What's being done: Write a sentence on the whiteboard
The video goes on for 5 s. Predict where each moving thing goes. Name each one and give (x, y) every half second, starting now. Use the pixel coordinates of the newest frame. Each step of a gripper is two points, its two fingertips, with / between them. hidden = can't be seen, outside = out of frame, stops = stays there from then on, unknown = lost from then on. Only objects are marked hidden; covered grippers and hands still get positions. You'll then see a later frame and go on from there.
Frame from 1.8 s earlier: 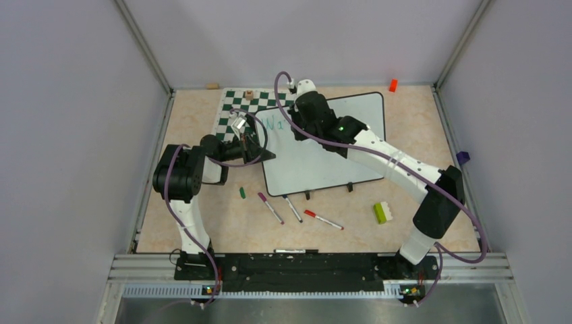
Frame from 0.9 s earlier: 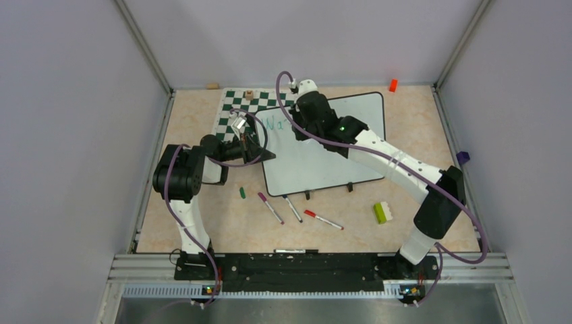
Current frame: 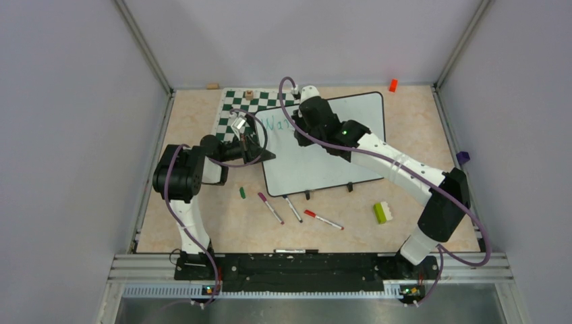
robot's right gripper: (297, 133)/(299, 133) (297, 128)/(298, 127) (297, 127)/(299, 127) (297, 127)/(299, 126) (304, 122)/(306, 122) (305, 122)/(307, 122) (302, 128)/(304, 127) (302, 126)/(304, 125) (303, 128)/(305, 128) (304, 132)/(306, 131) (304, 127)/(306, 127)

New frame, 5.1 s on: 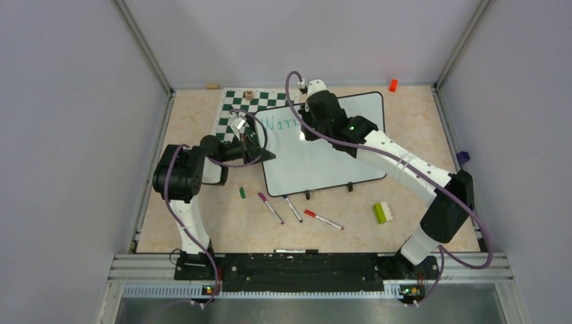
green marker: (305, 126) (306, 126) (307, 129) (307, 128) (308, 125) (311, 126) (314, 130) (323, 137) (332, 147) (334, 150) (336, 152)
robot's right gripper: (304, 127)/(306, 127) (305, 127)/(307, 127) (308, 132)/(309, 131) (306, 129)/(308, 129) (306, 126)/(308, 125) (309, 124)/(311, 123) (312, 132)/(313, 132) (319, 129)/(321, 128) (330, 148)/(332, 147) (334, 149)/(336, 149) (334, 152)/(336, 152)

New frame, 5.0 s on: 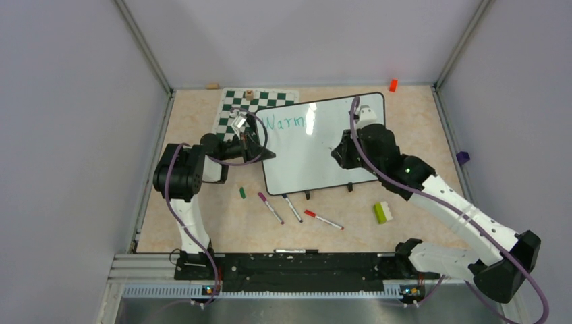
green marker: (336, 152) (330, 137) (333, 132) (337, 131) (338, 124) (333, 120) (329, 118) (329, 118) (327, 118) (328, 121) (330, 124)
robot's right gripper: (334, 151)/(336, 151) (328, 135)/(329, 135) (331, 130)/(333, 129) (334, 129)/(336, 128) (335, 122)/(337, 121) (331, 119)/(332, 119) (327, 119)/(328, 119) (328, 120)/(329, 119) (326, 120)/(328, 120) (327, 123)/(329, 122) (331, 127)/(333, 127)

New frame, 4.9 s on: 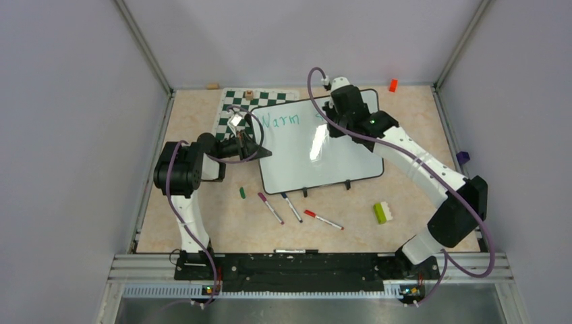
green marker: (331, 124) (329, 126) (337, 121) (336, 120) (337, 124) (336, 119) (340, 124) (342, 113) (350, 121) (351, 118) (351, 109)
robot's right gripper: (330, 126)/(332, 126) (327, 131)/(329, 131) (333, 122)/(335, 122) (334, 121)/(335, 120) (335, 126)/(336, 126) (335, 121)/(337, 121) (339, 126)/(341, 126) (341, 115)/(343, 115) (349, 123)/(351, 123) (350, 120)/(352, 120) (351, 109)/(353, 109)

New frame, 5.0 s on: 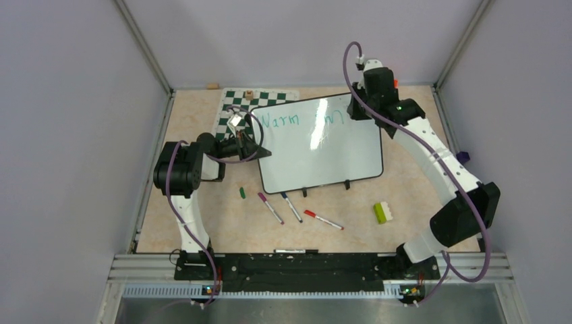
green marker: (351, 108) (352, 111) (354, 117) (355, 126) (358, 115) (358, 118) (359, 126) (363, 120) stops
robot's right gripper: (350, 109)/(352, 109) (352, 113)/(354, 112) (352, 117)/(354, 117) (354, 133)/(356, 132) (358, 109)/(359, 109) (356, 114)/(358, 114) (359, 127)/(360, 127) (361, 119)/(363, 119) (365, 119)/(367, 119) (366, 115)/(368, 115) (362, 121)/(364, 121)

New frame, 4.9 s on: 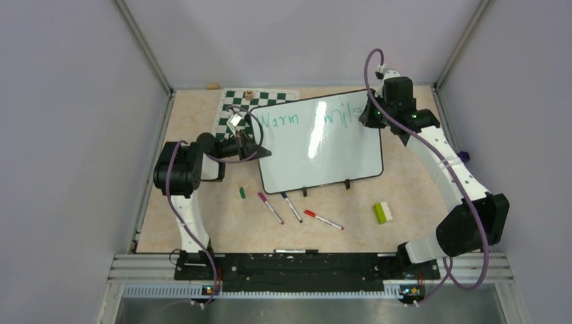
green marker: (363, 117) (367, 121) (372, 118) (374, 114) (370, 115) (375, 121) (370, 126) (376, 123) (376, 118) (373, 117) (370, 117)
robot's right gripper: (362, 118)/(364, 118) (368, 123)/(369, 123) (371, 118)/(373, 118) (375, 112)/(377, 112) (370, 113)/(371, 113) (375, 121)/(377, 121) (370, 126)/(372, 126) (376, 119)/(378, 119) (375, 117)/(377, 117) (373, 115)/(375, 115) (369, 116)/(371, 116)

